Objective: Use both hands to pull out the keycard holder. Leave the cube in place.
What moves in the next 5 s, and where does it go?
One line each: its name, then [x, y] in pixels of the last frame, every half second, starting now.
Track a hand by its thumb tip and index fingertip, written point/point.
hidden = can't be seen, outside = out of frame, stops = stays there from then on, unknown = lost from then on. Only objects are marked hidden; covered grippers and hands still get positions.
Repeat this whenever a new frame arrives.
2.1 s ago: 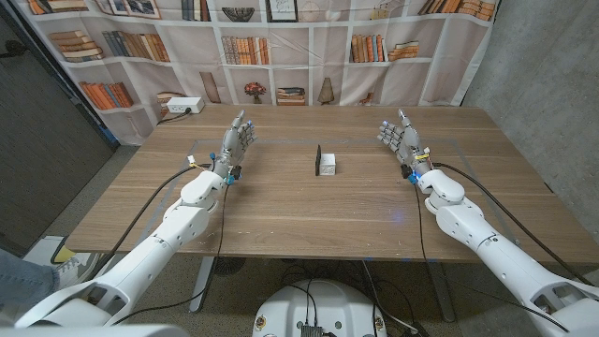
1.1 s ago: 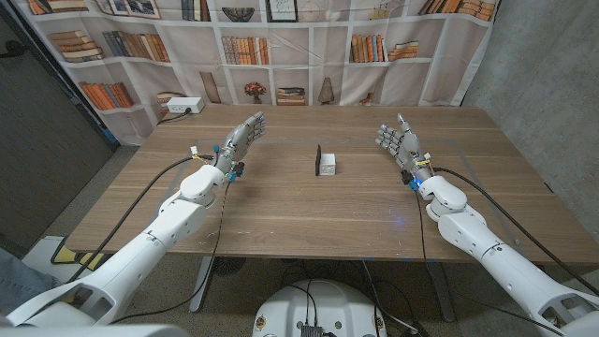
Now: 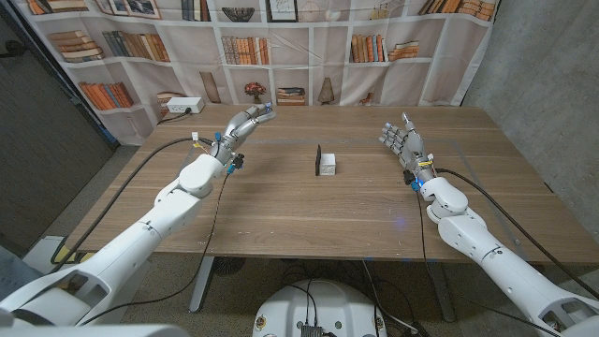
left robot hand: [274, 116]/[270, 107] [279, 119]/[274, 104] [282, 121]/[277, 101] [284, 122]/[280, 98] [285, 124]/[286, 100] [285, 127]/[291, 105] [284, 129]/[298, 110] [291, 129]/[306, 113] [296, 127]/[314, 116] [299, 127]/[318, 121] [297, 129]/[319, 128]
right robot hand: [404, 113]/[387, 124] [404, 113]/[387, 124] [404, 112]/[387, 123] [404, 111]/[388, 123] [406, 111]/[389, 122] [409, 111]/[392, 121] [414, 110]/[397, 121] [423, 110]/[406, 120] [430, 110]/[412, 120] [432, 111]/[414, 121] [433, 114]/[415, 123]

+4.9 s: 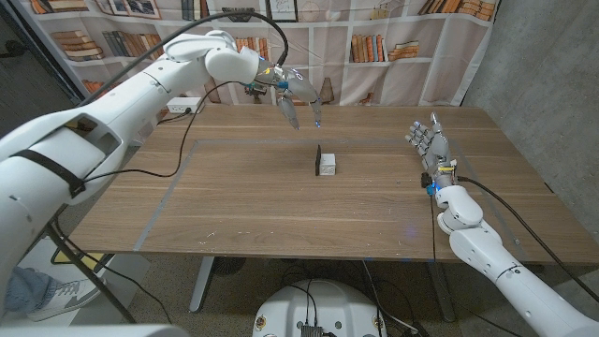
left robot hand: [297, 128]/[318, 126] [300, 132]/[321, 132] [304, 136]/[325, 138] [308, 141]/[327, 143] [310, 144]/[328, 147] [311, 147]/[329, 150] [311, 150]/[329, 152] stops
right robot hand: [433, 113]/[416, 123] [432, 117]/[415, 126] [430, 120]/[414, 128] [428, 121]/[412, 130] [428, 122]/[412, 132] [428, 123]/[412, 134] [427, 126]/[412, 135] [426, 128]/[411, 137] stops

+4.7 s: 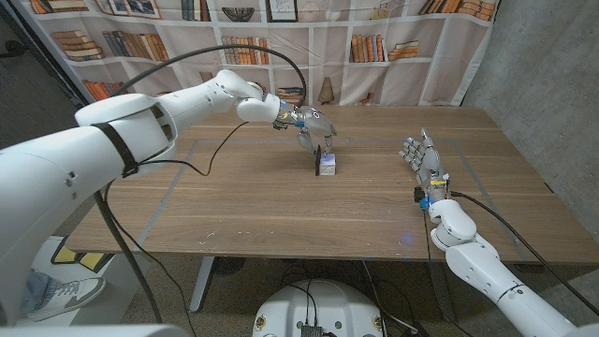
black keycard holder: [318, 160] [318, 160] [318, 160] [317, 160] [318, 157] [318, 153] [319, 147] [327, 139] [335, 131] [341, 126] [349, 125]
pink keycard: hidden hidden hidden hidden hidden hidden hidden hidden [337, 130] [342, 127] [349, 126]
left robot hand: [314, 154]/[327, 155] [314, 152]/[327, 155] [314, 151]/[325, 155] [314, 151]/[322, 154] [315, 147]/[321, 150] [315, 140]/[320, 144] [316, 133]/[321, 137] [322, 125]/[327, 127] [328, 119]/[334, 120] [332, 118]/[336, 114] [337, 121]/[339, 115]
right robot hand: [423, 129]/[409, 139] [421, 128]/[408, 138] [420, 127]/[407, 137] [418, 127]/[406, 137] [417, 126]/[405, 136] [417, 125]/[403, 135] [416, 124]/[402, 134] [416, 125]/[402, 135] [416, 125]/[402, 133] [413, 124]/[400, 131] [412, 120]/[399, 127]

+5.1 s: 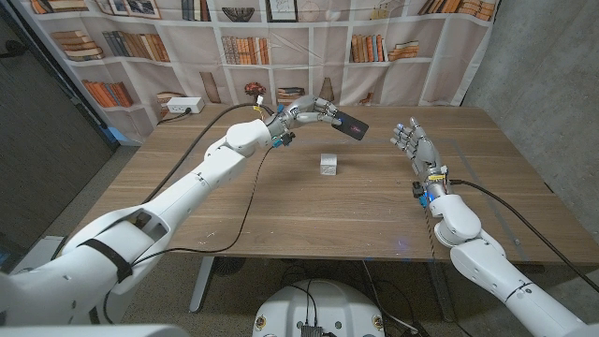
black keycard holder: [350, 125] [359, 122] [362, 124] [364, 127] [365, 130] [366, 130] [365, 129] [365, 129] [367, 129] stops
pink keycard: [351, 125] [360, 122] [363, 124] [365, 127] [366, 130] [367, 130] [366, 129] [366, 129] hidden hidden hidden
left robot hand: [339, 122]/[340, 115] [349, 122]/[347, 114] [352, 124]/[349, 118] [354, 127]/[351, 121] [356, 130]/[353, 124] [356, 131]/[353, 124] [356, 130]/[353, 123] [356, 129]/[353, 122] [357, 130]/[354, 123] stops
right robot hand: [412, 119]/[399, 125] [411, 113]/[400, 118] [400, 115]/[400, 113] [391, 117]/[399, 109] [382, 120]/[393, 113] [372, 123]/[386, 117] [362, 127]/[380, 121] [363, 131]/[378, 124] [367, 132]/[378, 126] stops

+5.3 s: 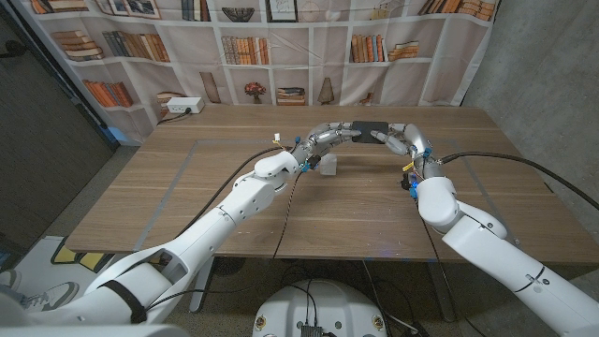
robot's right hand: [374, 133] [374, 136] [375, 134] [376, 135] [377, 135] [377, 134] [377, 134] [378, 134] [379, 133] [377, 125] [376, 121]

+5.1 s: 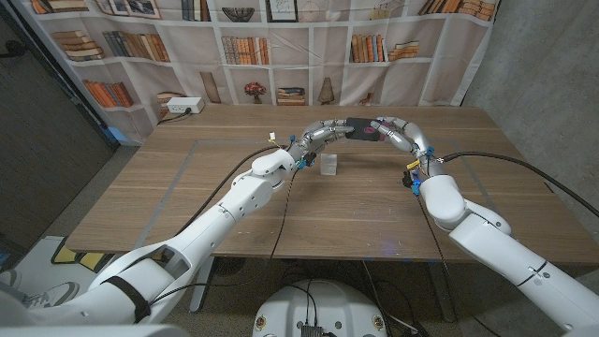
right robot hand: [372, 123]/[377, 119] [377, 126]/[384, 123] [383, 130]/[392, 128] [386, 132]/[393, 131] [386, 135]/[394, 133] [387, 136]/[391, 134] [387, 135]/[391, 132] [387, 133]/[391, 130] stops

